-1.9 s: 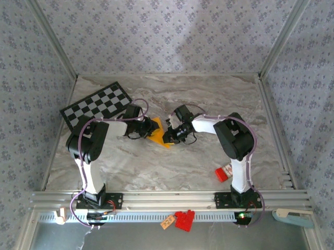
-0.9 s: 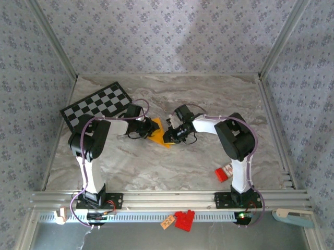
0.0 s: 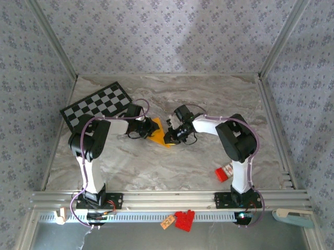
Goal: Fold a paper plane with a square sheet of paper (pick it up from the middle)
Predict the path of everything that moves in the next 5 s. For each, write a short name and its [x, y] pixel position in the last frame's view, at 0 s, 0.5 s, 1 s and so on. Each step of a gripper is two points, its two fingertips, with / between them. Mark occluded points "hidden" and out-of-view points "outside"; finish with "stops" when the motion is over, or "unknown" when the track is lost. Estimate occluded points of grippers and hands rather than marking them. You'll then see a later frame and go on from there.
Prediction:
robot's left gripper: [159, 131]/[160, 130] [158, 132]/[159, 131] [158, 133]/[159, 131] [158, 133]/[159, 132] [158, 133]/[159, 132] [158, 132]/[159, 131] [156, 129]/[157, 128] [154, 127]/[155, 126] [141, 119]/[142, 117] [142, 115]/[144, 114] [154, 125]/[155, 125]
robot's right gripper: [164, 144]/[166, 144] [165, 145]/[166, 145] [168, 150]/[169, 150] [164, 136]/[165, 136] [162, 140]/[163, 140] [164, 141]/[164, 141] stops

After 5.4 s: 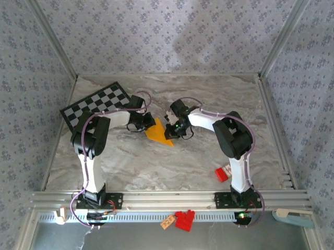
orange folded paper: [157, 131] [157, 131] [157, 131] [157, 132] [156, 131] [155, 131] [155, 131] [155, 131] [154, 120] [152, 106] [152, 100]
robot's left gripper: [153, 126]/[154, 125] [153, 126]/[154, 126] [153, 126]/[154, 126] [153, 127]/[154, 126] [153, 126]/[154, 125] [143, 116]/[148, 110] [138, 130]/[143, 122] [140, 129]/[144, 120] [140, 124]/[144, 115] [149, 111]/[152, 104] [153, 104]/[154, 100]
robot's right gripper: [167, 139]/[167, 139] [160, 134]/[160, 134] [158, 134]/[158, 134] [165, 142]/[165, 142] [171, 148]/[172, 148] [165, 124]/[170, 125] [158, 126]/[161, 127] [157, 127]/[159, 127] [157, 119]/[158, 119] [156, 99]/[156, 99] [156, 95]/[156, 95]

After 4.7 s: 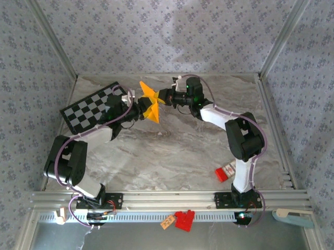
orange folded paper: [151, 102] [152, 99] [153, 98] [153, 99] [152, 101] [144, 107] [133, 116] [133, 123] [139, 124] [144, 125] [148, 128]
robot's left gripper: [152, 108]/[154, 102] [153, 103]/[154, 99] [153, 103]/[154, 101] [154, 104]/[155, 101] [155, 104]/[155, 102] [147, 108]/[149, 107] [136, 116]/[138, 116] [139, 125]/[142, 126] [142, 127]/[145, 128] [147, 129]/[148, 130] [149, 130]/[152, 132]
robot's right gripper: [155, 96]/[155, 96] [157, 95]/[157, 95] [157, 94]/[158, 96] [157, 96]/[158, 97] [158, 97]/[160, 100] [178, 94]/[185, 97] [185, 99]/[192, 102] [191, 102]/[198, 106] [191, 102]/[198, 106] [193, 102]/[200, 106] [195, 103]/[202, 107]

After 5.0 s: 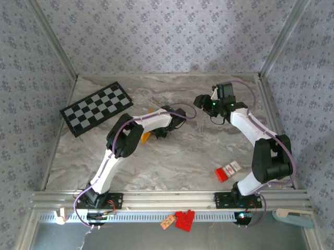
orange folded paper: [148, 128] [153, 130] [156, 131] [157, 131] [158, 130] [158, 130] [158, 130] [157, 129] [155, 123] [156, 125] [158, 126]
robot's left gripper: [149, 130]/[152, 132] [151, 131]/[155, 133] [159, 133]/[164, 134] [160, 131]/[166, 133] [148, 118]/[159, 117] [115, 133]/[127, 125] [114, 138]/[125, 129] [114, 138]/[125, 129] [119, 136]/[129, 127] [130, 139]/[137, 132] [151, 135]/[154, 133]
robot's right gripper: [195, 103]/[202, 107] [195, 103]/[202, 108] [195, 103]/[202, 108] [196, 103]/[203, 108] [185, 110]/[193, 114] [160, 125]/[170, 127] [160, 129]/[168, 131] [162, 131]/[164, 131] [162, 125]/[164, 126] [158, 126]/[159, 126] [158, 127]/[159, 128]

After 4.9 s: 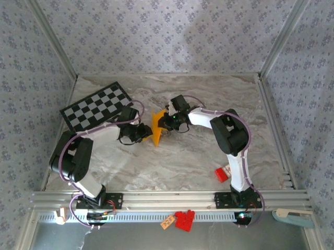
orange folded paper: [158, 126] [160, 126] [162, 126] [166, 124] [166, 127] [166, 127] [167, 121] [168, 118] [170, 121] [171, 124] [173, 126]
robot's left gripper: [148, 137]/[152, 135] [155, 135]/[158, 133] [157, 134]/[159, 133] [160, 135]/[162, 134] [160, 136]/[163, 135] [160, 137]/[163, 135] [155, 132]/[160, 129] [155, 125]/[166, 126] [163, 129]/[171, 135] [166, 132]/[172, 137] [166, 134]/[171, 138]
robot's right gripper: [158, 127]/[160, 128] [159, 128]/[162, 129] [162, 128]/[167, 130] [176, 128]/[181, 131] [175, 128]/[181, 132] [171, 127]/[176, 129] [173, 125]/[173, 125] [175, 120]/[175, 120] [177, 124]/[177, 124] [175, 125]/[176, 127] [177, 125]/[181, 130]

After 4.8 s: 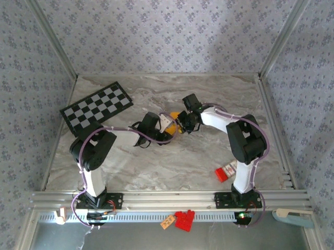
orange folded paper: [172, 126] [173, 126] [174, 126] [175, 127] [175, 128] [175, 129] [176, 129] [179, 129] stops
robot's left gripper: [167, 133]/[171, 137] [166, 134]/[171, 138] [166, 134]/[171, 138] [169, 134]/[174, 141] [169, 135]/[173, 139] [170, 137]/[171, 139] [169, 137]/[170, 137] [172, 135]/[172, 135] [173, 138]/[173, 138] stops
robot's right gripper: [175, 125]/[178, 129] [179, 124]/[184, 129] [181, 127]/[181, 128] [182, 129]/[182, 129] [181, 129]/[182, 130] [179, 126]/[184, 133] [186, 117]/[193, 127] [187, 116]/[195, 124] [183, 117]/[190, 124] [181, 126]/[190, 131] [177, 129]/[186, 133]

